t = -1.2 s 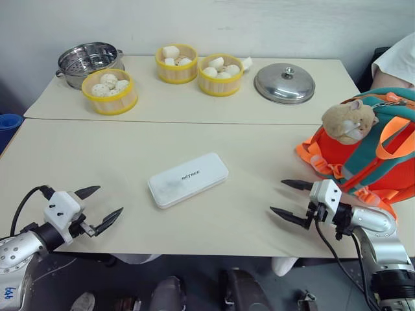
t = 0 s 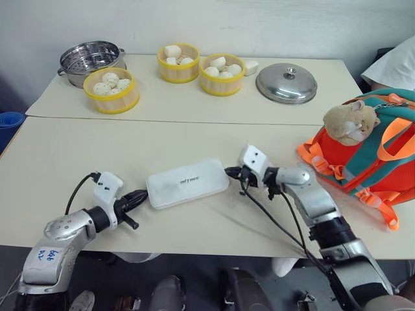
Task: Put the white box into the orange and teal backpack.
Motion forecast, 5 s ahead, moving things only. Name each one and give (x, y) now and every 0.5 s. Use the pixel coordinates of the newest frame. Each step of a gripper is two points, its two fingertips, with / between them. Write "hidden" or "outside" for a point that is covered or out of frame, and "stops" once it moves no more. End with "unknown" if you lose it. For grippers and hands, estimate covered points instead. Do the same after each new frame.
white plastic box: (188, 184) (197, 190) (204, 194) (205, 192) (207, 190) (208, 191) (207, 189) (193, 168) (156, 139) (162, 127) (215, 136)
orange and teal backpack: (375, 149) (375, 149) (375, 149) (375, 149) (375, 149) (375, 149) (375, 149) (362, 144) (318, 146) (281, 159) (286, 158)
plush hamster keychain: (351, 123) (351, 123) (351, 123) (354, 125) (357, 127) (356, 126) (354, 124) (330, 116) (270, 130) (244, 166) (244, 163)
left gripper: (147, 191)/(148, 194) (151, 193)/(151, 194) (156, 189)/(152, 191) (174, 188)/(170, 190) (193, 187)/(188, 189) (197, 194)/(192, 192) (193, 197)/(190, 190) (179, 178)/(176, 171) (145, 151)/(142, 146) (150, 141)/(147, 135) (203, 148)/(202, 136)
right gripper: (225, 171)/(225, 169) (240, 186)/(240, 184) (251, 195)/(251, 193) (248, 195)/(248, 193) (246, 194)/(246, 193) (282, 214)/(296, 206) (331, 203)/(358, 194) (312, 149)/(329, 146) (268, 159)/(279, 153) (265, 200)/(271, 190) (264, 196)/(270, 186)

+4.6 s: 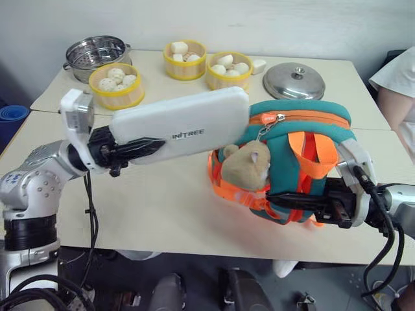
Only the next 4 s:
white plastic box: (180, 126) (224, 139) hidden hidden hidden hidden hidden hidden hidden
orange and teal backpack: (281, 159) (287, 157) (287, 151) stops
plush hamster keychain: (246, 166) (243, 162) (238, 150) (237, 152) (243, 147) (204, 140) (197, 152) (205, 163) (205, 155)
left gripper: (167, 141)/(163, 134) (212, 150)/(211, 137) (272, 144)/(271, 131) (204, 167)/(209, 133) (245, 165)/(237, 133) (208, 153)/(203, 131) (200, 163)/(197, 145) (177, 201)/(171, 177) (148, 218)/(138, 191)
right gripper: (266, 198)/(272, 188) (263, 195)/(270, 185) (252, 186)/(260, 178) (253, 181)/(261, 173) (253, 176)/(261, 169) (261, 177)/(268, 170) (266, 175)/(274, 168) (282, 194)/(298, 175) (321, 190)/(348, 167)

